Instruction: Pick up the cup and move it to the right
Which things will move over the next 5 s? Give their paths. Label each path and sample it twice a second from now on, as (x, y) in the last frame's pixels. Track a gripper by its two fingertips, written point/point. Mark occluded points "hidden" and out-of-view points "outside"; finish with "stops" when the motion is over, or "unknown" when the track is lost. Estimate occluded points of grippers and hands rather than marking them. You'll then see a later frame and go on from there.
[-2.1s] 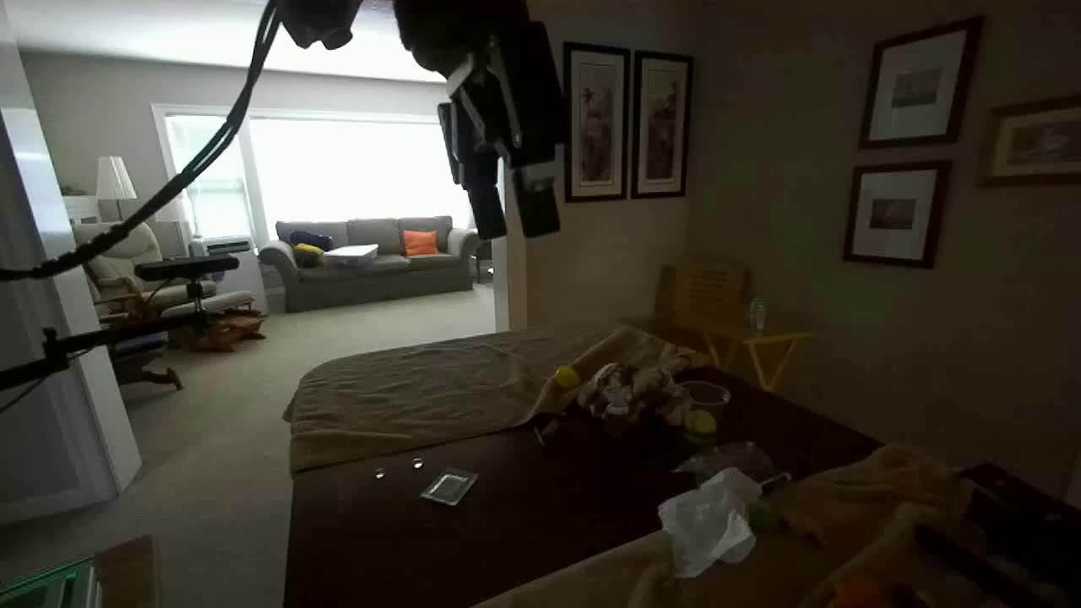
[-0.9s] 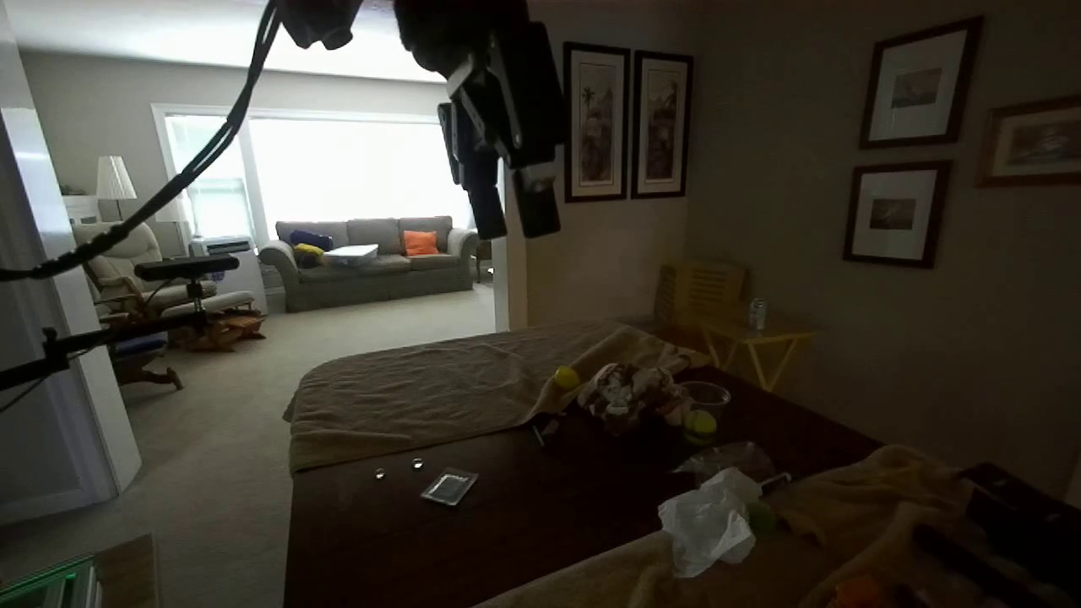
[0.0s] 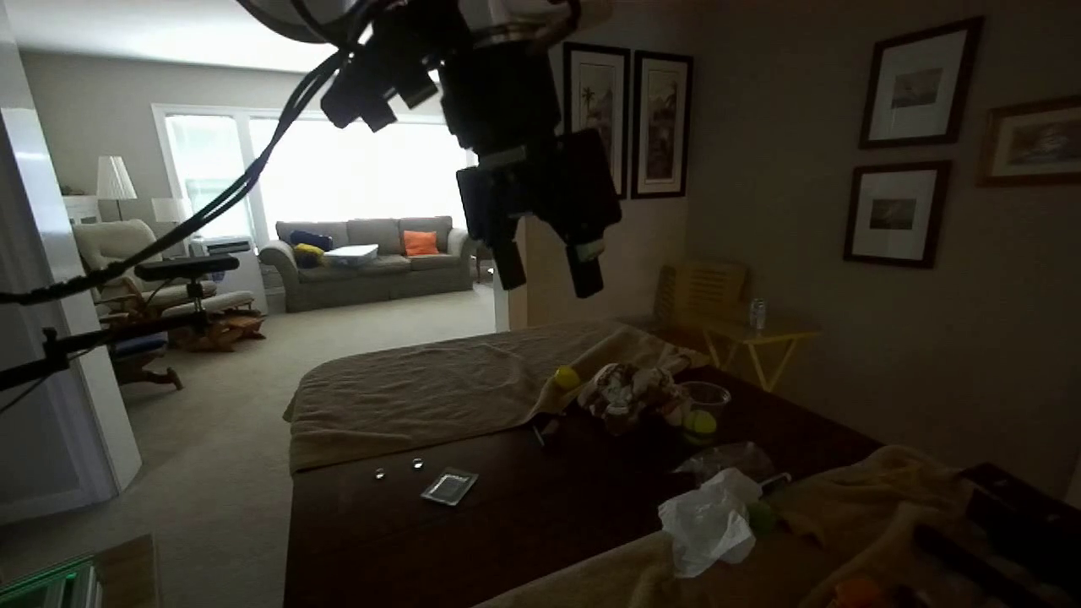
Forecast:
gripper: (596, 299)/(525, 294) (611, 347)/(539, 335) (617, 348)/(544, 336) (643, 387)/(578, 369) (664, 406)/(606, 386) (687, 386)/(634, 370) (688, 371)/(640, 358) (690, 369)/(643, 356) (703, 364)/(657, 352) (720, 356)/(675, 346) (717, 357)/(678, 347)

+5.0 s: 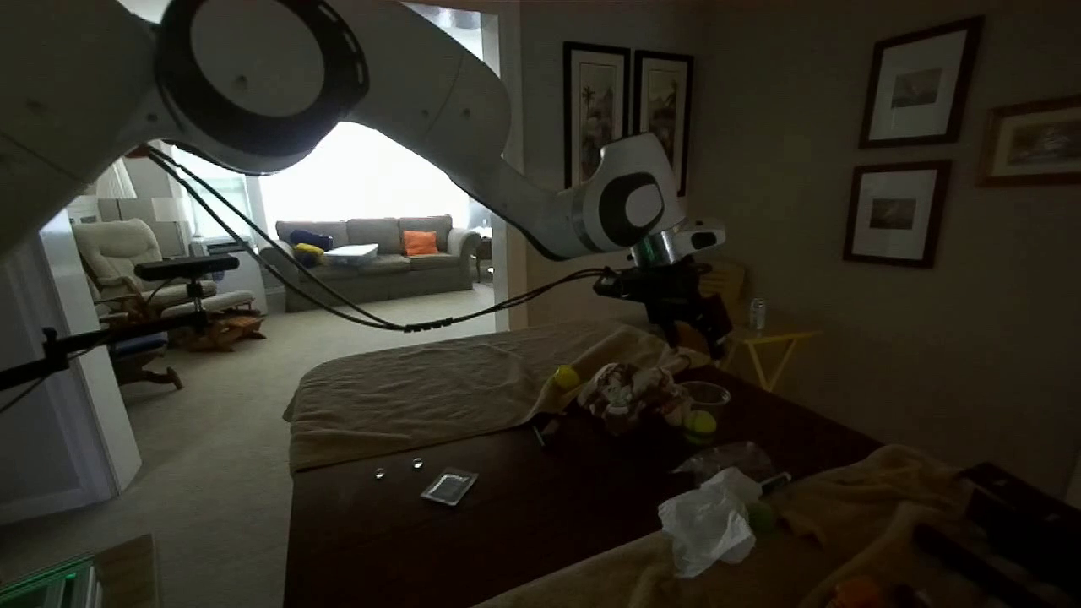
gripper: (717, 357)/(678, 347) (715, 364)/(681, 352) (720, 379)/(688, 366) (724, 388)/(694, 373) (721, 398)/(695, 381) (723, 402)/(698, 385) (728, 410)/(701, 391) (720, 418)/(692, 398) (720, 418)/(692, 398) (726, 411)/(697, 390) (733, 409)/(703, 388)

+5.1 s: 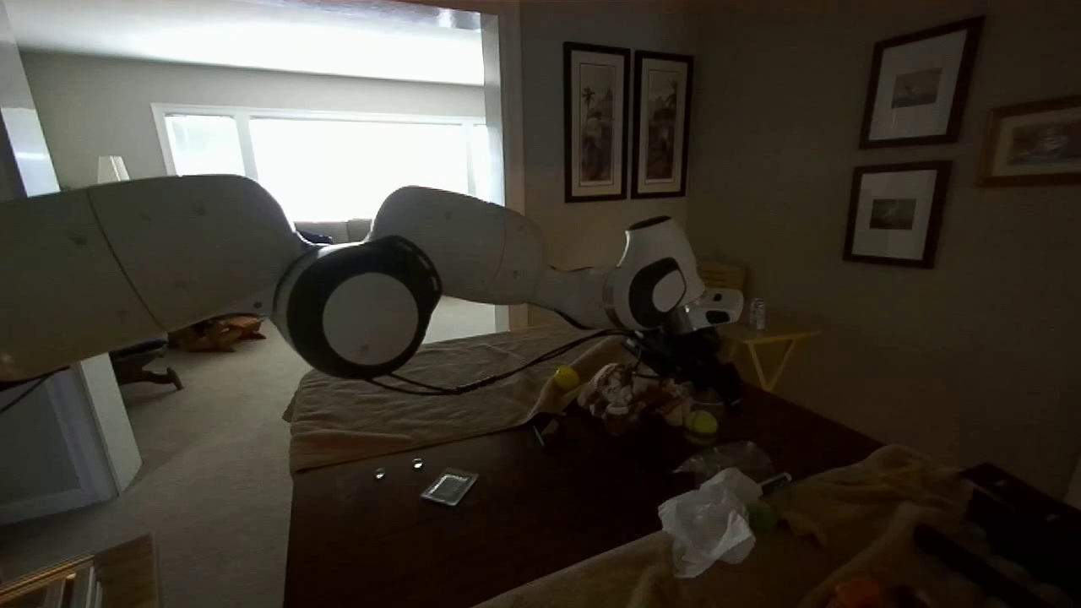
clear plastic cup with green ball: (701, 412) (702, 412) (706, 415) (711, 417) (717, 410) (730, 387) (746, 370) (813, 379) (899, 396) (984, 414) (1026, 448)
gripper: (734, 411)/(704, 391) (738, 425)/(709, 406) (732, 428)/(719, 419) (728, 417)/(725, 416) (734, 408)/(731, 406) (747, 379)/(745, 378) (758, 357)/(757, 356) (795, 356)/(794, 354) (872, 369)/(872, 367) (974, 396)/(975, 394) (1027, 418)/(1030, 416)

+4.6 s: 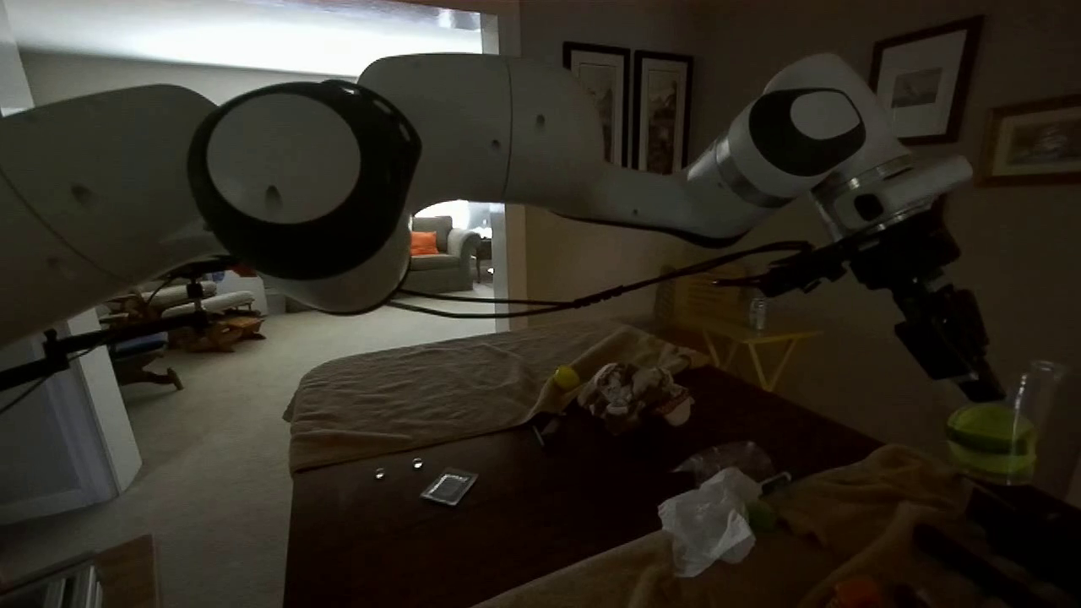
clear plastic cup with green ball: (1002, 417) (1032, 456) (1052, 498) (1040, 512) (1028, 520) (1000, 542) (975, 550) (977, 564) (991, 586) (992, 587) (981, 583)
gripper: (991, 400)/(993, 398) (1034, 426)/(1037, 423) (1054, 479)/(1058, 477) (1010, 508)/(1014, 505) (1009, 510)/(1012, 507) (975, 543)/(979, 540) (956, 552)/(960, 549) (957, 569)/(961, 566) (974, 597)/(978, 595) (961, 599)/(967, 596) (941, 585)/(975, 558)

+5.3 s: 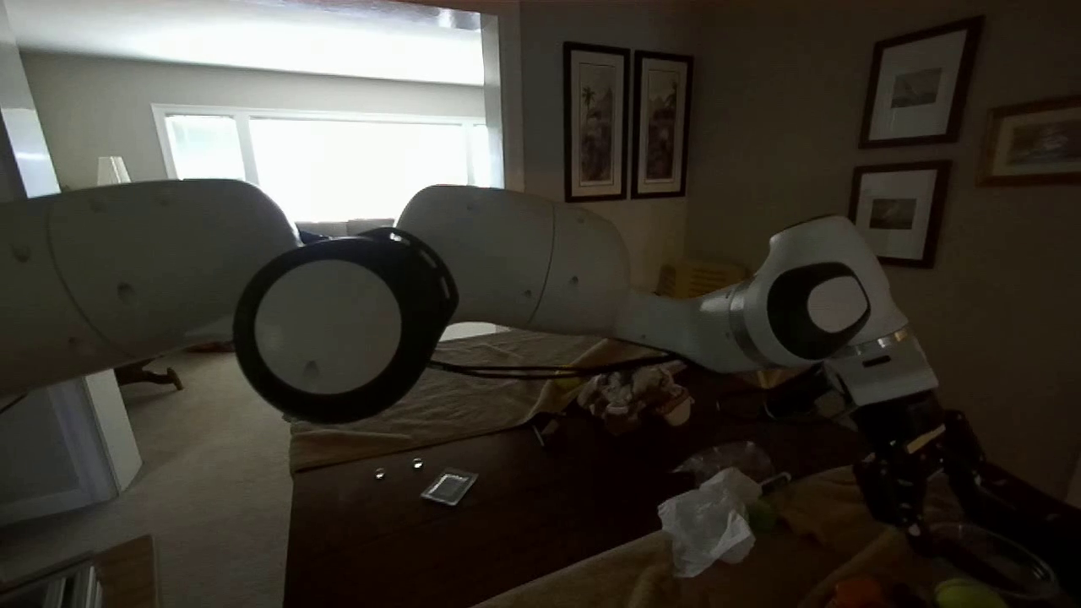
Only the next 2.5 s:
gripper: (932, 552)/(977, 513) (898, 479)/(930, 445) (904, 431)/(897, 405) (891, 427)/(851, 405) (831, 396)/(780, 388) (830, 338)/(780, 344)

